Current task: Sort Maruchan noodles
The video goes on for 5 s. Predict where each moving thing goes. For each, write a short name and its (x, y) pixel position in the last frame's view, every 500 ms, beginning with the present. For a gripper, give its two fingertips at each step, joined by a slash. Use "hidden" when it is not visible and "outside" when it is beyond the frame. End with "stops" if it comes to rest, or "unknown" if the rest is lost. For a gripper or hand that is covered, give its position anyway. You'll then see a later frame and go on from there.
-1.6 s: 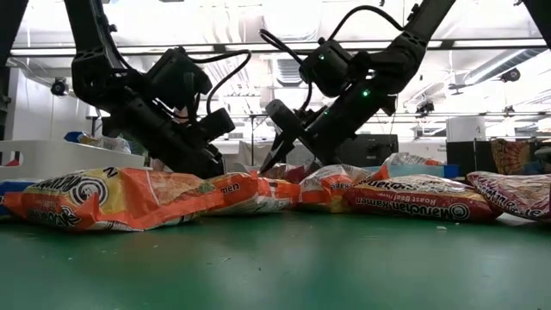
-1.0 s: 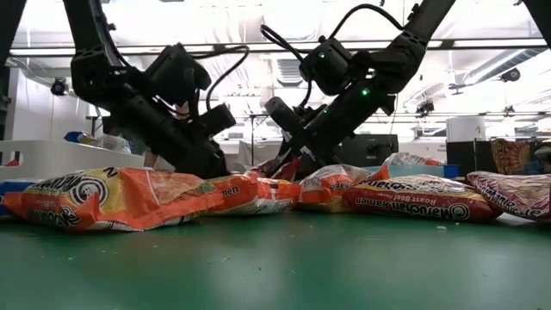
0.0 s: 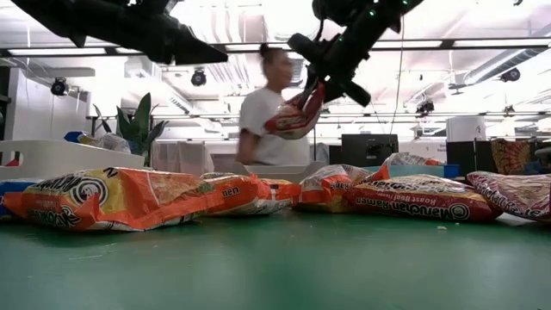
dark red ramen packet: (296, 115) (301, 132) (305, 149) (308, 163) (310, 171) stops
robot's left gripper: (227, 59)/(227, 59) (222, 62)/(222, 62) (222, 64)/(222, 64) (222, 64)/(222, 64) (222, 65)/(222, 65) (221, 66)/(221, 66) (220, 70)/(220, 70) (221, 69)/(221, 69) (220, 69)/(220, 69) (220, 80)/(220, 80) (212, 133)/(214, 134)
robot's right gripper: (301, 109)/(304, 111) (316, 128)/(319, 129) (308, 148)/(311, 148) (310, 159)/(315, 159) (310, 155)/(318, 155) (308, 120)/(316, 120) (304, 106)/(310, 106) (296, 129)/(301, 129) (309, 136)/(312, 136) (333, 88)/(334, 89) (345, 75)/(346, 75)

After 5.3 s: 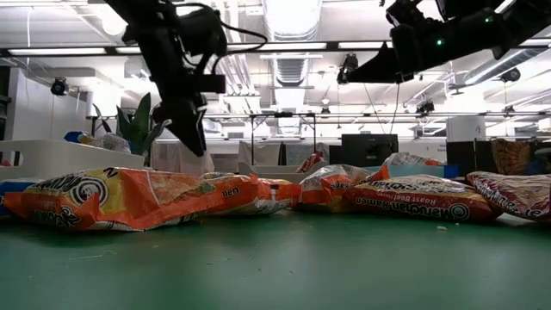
blue and yellow ramen packet: hidden hidden (203, 189) (204, 185) (205, 180) (224, 147) (249, 106) (250, 98) (239, 92) (263, 92) (285, 92)
robot's left gripper: (203, 151)/(201, 156) (194, 170)/(196, 174) (192, 189)/(196, 197) (191, 195)/(194, 200) (205, 186)/(205, 186) (246, 102)/(246, 102) (255, 74)/(255, 74) (256, 64)/(256, 64) (258, 62)/(257, 62) (259, 41)/(253, 30) (259, 78)/(257, 62)
robot's right gripper: (346, 80)/(347, 80) (347, 82)/(348, 83) (347, 82)/(348, 83) (347, 82)/(348, 82) (347, 82)/(348, 82) (345, 75)/(346, 76) (321, 54)/(320, 61) (276, 87)/(275, 91) (244, 98)/(243, 101) (269, 97)/(268, 97) (288, 100)/(288, 101)

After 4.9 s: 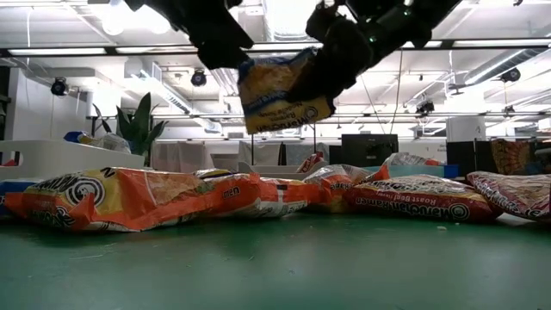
blue and yellow ramen packet: (285, 92) (286, 92) (268, 84) (238, 71) (181, 82) (106, 111) (82, 128) (91, 139) (101, 149) (105, 153) (105, 153)
robot's left gripper: (256, 70)/(252, 50) (271, 92)/(271, 81) (269, 90)/(269, 88) (251, 76)/(251, 75) (125, 59)/(127, 59) (86, 100)/(90, 100) (89, 139)/(94, 138) (89, 162)/(96, 161) (112, 120)/(129, 117) (196, 45)/(198, 33) (204, 57)/(195, 50)
robot's right gripper: (288, 99)/(288, 100) (288, 100)/(288, 101) (286, 95)/(286, 99) (302, 59)/(302, 74) (306, 52)/(306, 63) (305, 57)/(307, 67) (305, 57)/(307, 67) (305, 57)/(307, 68) (306, 59)/(309, 70) (330, 77)/(334, 102) (353, 63)/(369, 87)

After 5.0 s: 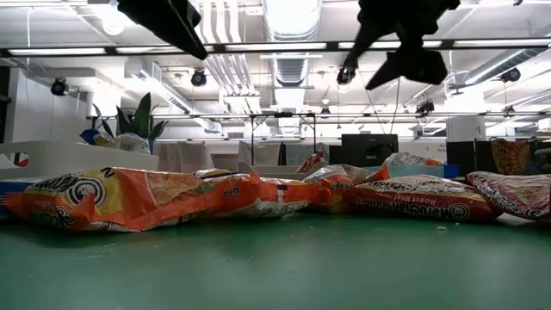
orange ramen packet: (337, 188) (337, 188) (338, 189) (331, 182) (326, 184) (324, 185) (324, 185) (324, 185) (324, 187) (324, 189) (322, 181)
robot's left gripper: (204, 57)/(195, 50) (231, 49)/(225, 46) (242, 63)/(239, 62) (248, 71)/(248, 70) (257, 57)/(258, 56) (270, 87)/(270, 86) (296, 131)/(296, 130) (306, 138)/(306, 137) (289, 188)/(288, 188) (290, 198)/(289, 199) (290, 189)/(290, 189)
robot's right gripper: (353, 63)/(369, 87) (369, 129)/(369, 135) (338, 180)/(335, 175) (323, 172)/(323, 172) (316, 139)/(316, 139) (363, 166)/(363, 166) (373, 148)/(390, 162) (349, 167)/(380, 192) (324, 171)/(352, 199) (300, 170)/(323, 202) (309, 174)/(316, 184)

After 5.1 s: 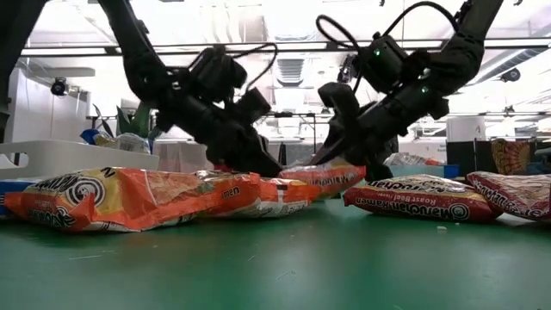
orange ramen packet: (321, 179) (312, 123) (362, 112) (383, 137) (393, 157) (392, 163) stops
red roast beef ramen packet: (422, 199) (422, 199) (422, 199) (422, 199) (422, 199) (422, 199) (422, 199) (422, 199) (422, 199) (399, 198) (366, 195)
robot's left gripper: (290, 178)/(289, 179) (275, 112)/(275, 112) (258, 58)/(258, 58) (258, 64)/(257, 64) (257, 67)/(256, 67) (256, 69)/(256, 69) (256, 70)/(256, 70) (254, 76)/(253, 75) stops
robot's right gripper: (310, 169)/(314, 176) (311, 113)/(312, 117) (367, 99)/(369, 100) (390, 132)/(391, 132) (386, 166)/(388, 165) (382, 171)/(385, 170) (385, 152)/(393, 150) (357, 96)/(366, 100) (366, 104)/(368, 113) (429, 178)/(429, 178) (338, 182)/(338, 182)

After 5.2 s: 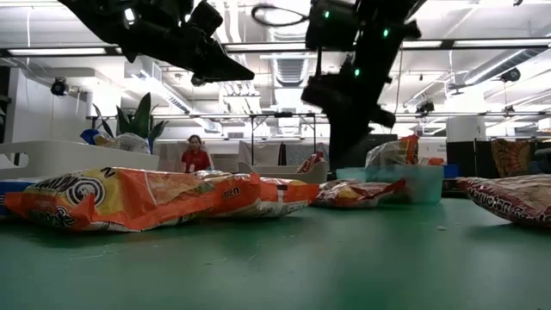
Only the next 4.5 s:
robot's left gripper: (253, 77)/(253, 77) (253, 77)/(253, 77) (253, 77)/(253, 77) (253, 78)/(253, 77) (253, 78)/(253, 77) (253, 78)/(253, 77) (253, 78)/(253, 77) (252, 81)/(252, 80) (262, 97)/(261, 96) (264, 100)/(264, 100)
robot's right gripper: (333, 160)/(334, 160) (346, 157)/(346, 157) (327, 205)/(327, 205) (314, 171)/(314, 171) (314, 141)/(314, 141) (314, 141)/(314, 141) (312, 157)/(312, 157) (319, 159)/(320, 159) (342, 167)/(343, 167) (337, 192)/(338, 192)

